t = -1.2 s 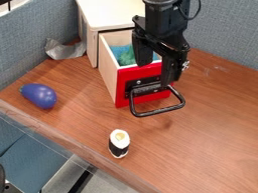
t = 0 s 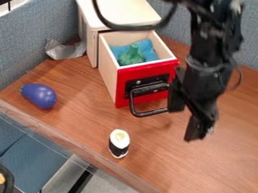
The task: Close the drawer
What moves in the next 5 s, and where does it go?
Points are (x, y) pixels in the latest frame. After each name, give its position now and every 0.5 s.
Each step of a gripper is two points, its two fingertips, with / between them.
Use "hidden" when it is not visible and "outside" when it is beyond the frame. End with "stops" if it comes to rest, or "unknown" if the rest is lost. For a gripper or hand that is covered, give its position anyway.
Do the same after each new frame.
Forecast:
red-fronted wooden drawer: (137, 68) (137, 68) (137, 68) (137, 68) (137, 68) (136, 67) (135, 64) (132, 59) (129, 55) (127, 51) (126, 49)
green toy broccoli: (131, 56) (131, 56) (131, 56) (131, 56) (131, 56) (130, 55) (129, 52) (126, 47) (123, 42) (121, 39) (120, 37)
blue cloth: (135, 54) (135, 54) (135, 54) (135, 54) (135, 54) (134, 53) (132, 50) (129, 45) (126, 40) (124, 37) (123, 35)
black robot gripper: (176, 110)/(193, 139) (175, 124)/(189, 153) (166, 135)/(179, 166) (165, 133)/(178, 163) (162, 122)/(174, 150) (162, 120)/(174, 147) (160, 115)/(172, 141) (154, 107)/(166, 131) (147, 100)/(158, 123) (140, 95)/(152, 117) (136, 86)/(147, 107)

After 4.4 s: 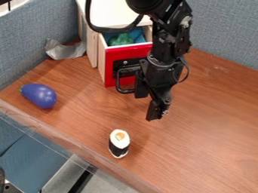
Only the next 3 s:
red-fronted wooden drawer: (127, 52) (126, 50) (125, 48) (124, 46) (122, 43) (121, 41) (120, 39)
black robot gripper: (141, 96)/(152, 119) (137, 87)/(148, 109) (132, 79)/(144, 99) (128, 73)/(140, 93) (125, 71)/(137, 90) (121, 68)/(133, 86) (119, 66)/(131, 84)

